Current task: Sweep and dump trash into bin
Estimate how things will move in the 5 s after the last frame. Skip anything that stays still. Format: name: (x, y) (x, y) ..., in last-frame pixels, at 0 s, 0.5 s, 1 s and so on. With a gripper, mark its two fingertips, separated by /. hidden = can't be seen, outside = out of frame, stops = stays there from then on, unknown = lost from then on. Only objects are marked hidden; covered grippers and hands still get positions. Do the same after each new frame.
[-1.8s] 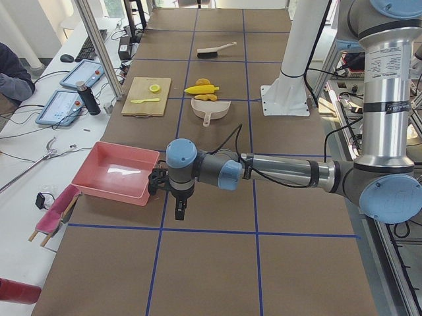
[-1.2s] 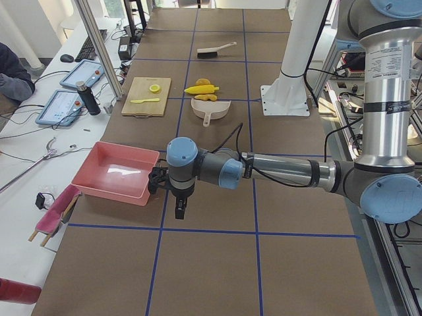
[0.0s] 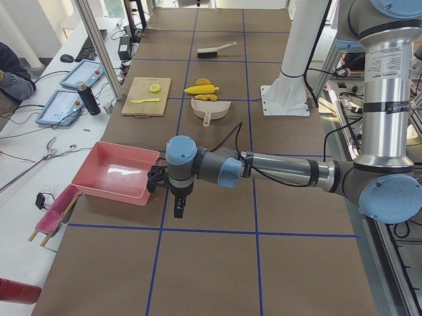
hand brush with black bristles: (214, 51) (214, 51) (214, 51) (214, 51) (214, 51) (214, 51) (212, 49) (209, 46) (204, 49) (202, 56) (205, 64)
robot's left gripper: (180, 214)/(184, 192) (186, 204)/(190, 182) (185, 182)/(193, 162) (186, 153)/(198, 138) (187, 129)/(202, 118) (194, 117)/(208, 108) (192, 118)/(210, 116) (189, 121)/(206, 121) (193, 122)/(210, 122) (196, 122)/(213, 123) (199, 123)/(216, 123)
robot's right gripper: (201, 6)/(201, 1) (205, 19)/(205, 14) (213, 39)/(212, 34) (220, 50)/(219, 44) (228, 52)/(227, 45) (231, 51)/(230, 46) (231, 50)/(230, 48) (227, 46)/(227, 45) (221, 48)/(221, 46) (221, 55)/(221, 53) (226, 61)/(225, 59)

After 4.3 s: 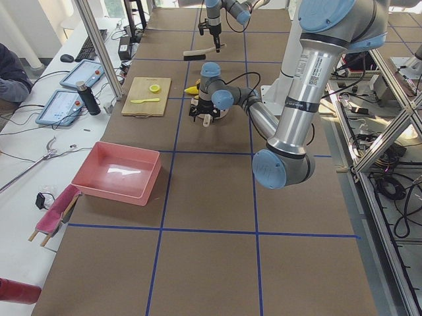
hand brush with black bristles: (201, 53) (204, 61) (206, 69) (206, 77) (206, 82) (206, 86) (207, 90) (208, 91) (208, 91) (216, 87) (223, 82)
yellow corn cob: (201, 90) (201, 90) (201, 90) (201, 92) (201, 95) (202, 98) (202, 100) stops
tan ginger root: (206, 97) (206, 97) (206, 97) (206, 98) (206, 100) (207, 103) (207, 106) hidden hidden hidden hidden
robot's right gripper: (220, 52)/(219, 50) (224, 59)/(223, 56) (226, 66)/(225, 63) (224, 75)/(223, 72) (224, 81)/(223, 78) (226, 86)/(225, 83) (226, 88)/(225, 86) (227, 90)/(226, 88) (227, 91)/(227, 89) (229, 81)/(229, 79) (235, 74)/(235, 72)

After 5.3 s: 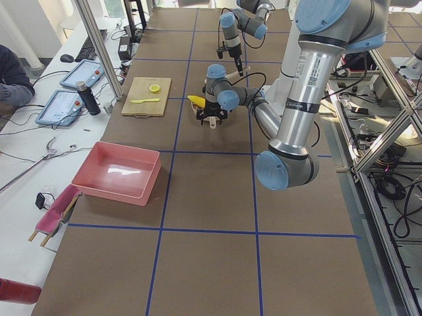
hand brush with black bristles: (228, 80) (230, 82) (232, 85) (229, 89) (225, 90) (223, 86) (221, 81) (218, 75) (210, 64) (204, 55) (199, 46)
robot's left gripper: (202, 124)/(219, 124) (203, 125)/(219, 125) (203, 125)/(219, 125) (203, 126)/(219, 126) (203, 127)/(219, 127) (202, 127)/(219, 127) (202, 128)/(219, 128) (203, 128)/(219, 127) (206, 128)/(222, 125) (212, 127)/(222, 125) (216, 126)/(216, 126)
robot's right gripper: (243, 76)/(243, 74) (253, 81)/(252, 79) (247, 82)/(246, 80) (244, 85)/(243, 83) (242, 91)/(241, 90) (240, 92)/(240, 91) (240, 85)/(239, 84) (237, 72)/(237, 71) (229, 63)/(230, 62) (221, 55)/(221, 54) (216, 46)/(216, 43)

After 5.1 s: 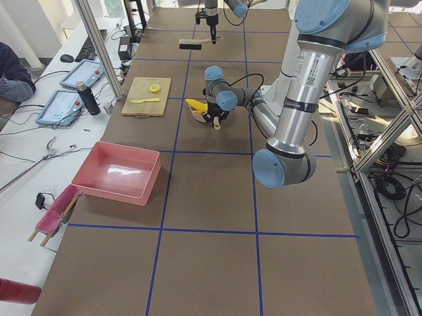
hand brush with black bristles: (197, 43) (203, 39) (208, 35) (210, 34) (212, 34) stops
beige dustpan: (208, 113) (204, 111) (200, 108) (183, 114) (163, 124) (149, 143) (134, 162) (128, 170) (128, 172) (127, 173) (142, 161)
yellow corn cob: (200, 106) (197, 104) (194, 101) (176, 105) (156, 113) (139, 132) (122, 151) (118, 160) (122, 162) (121, 165) (120, 166)
brown potato: hidden hidden hidden hidden (174, 107) (159, 124) (143, 141) (139, 150) (140, 153) (138, 157) (136, 159)
tan ginger root: (203, 111) (200, 109) (196, 107) (178, 112) (158, 121) (142, 140) (127, 159) (119, 167) (117, 168) (107, 174) (102, 178)
robot's left gripper: (216, 126)/(216, 125) (216, 123)/(216, 123) (214, 117)/(214, 117) (203, 118)/(204, 117) (185, 128)/(185, 128) (169, 146)/(169, 146) (157, 164)/(157, 163) (150, 164)/(150, 163) (146, 165)/(147, 164) (145, 165)/(145, 165) (140, 168)/(140, 168)
robot's right gripper: (216, 44)/(216, 42) (220, 39)/(220, 36) (225, 35)/(225, 32) (228, 33)/(228, 31) (228, 34)/(228, 32) (230, 33)/(230, 32) (230, 34)/(230, 32) (230, 34)/(230, 32) (230, 34)/(230, 32) (228, 32)/(228, 27) (219, 24)/(219, 19)

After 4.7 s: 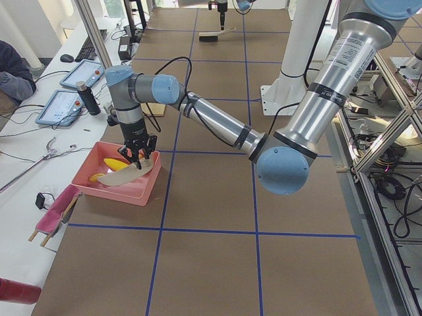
beige dustpan: (127, 173) (153, 152) (180, 130) (207, 109) (210, 110) (211, 113) stops
robot's left gripper: (144, 167)/(144, 167) (139, 158)/(140, 158) (168, 124)/(169, 124) (196, 115)/(197, 115) (204, 115)/(205, 115) (205, 115)/(208, 115) (198, 112)/(214, 112) (173, 132)/(191, 129) (151, 184)/(169, 171) (164, 214)/(170, 193) (166, 212)/(166, 189)
robot's right gripper: (224, 29)/(224, 24) (214, 19)/(215, 14) (211, 14)/(213, 8) (208, 12)/(210, 6) (209, 9)/(212, 3) (214, 7)/(216, 1) (214, 4)/outside (212, 4)/outside (213, 4)/(216, 0) stops

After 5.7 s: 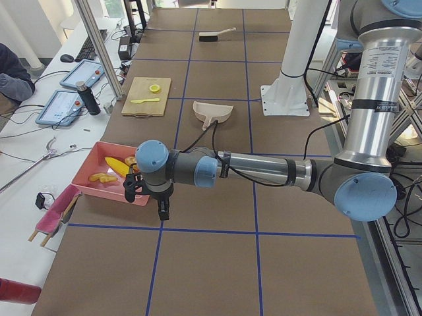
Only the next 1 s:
robot's left gripper: (166, 215)/(166, 192) (173, 230)/(173, 206) (172, 231)/(173, 207)

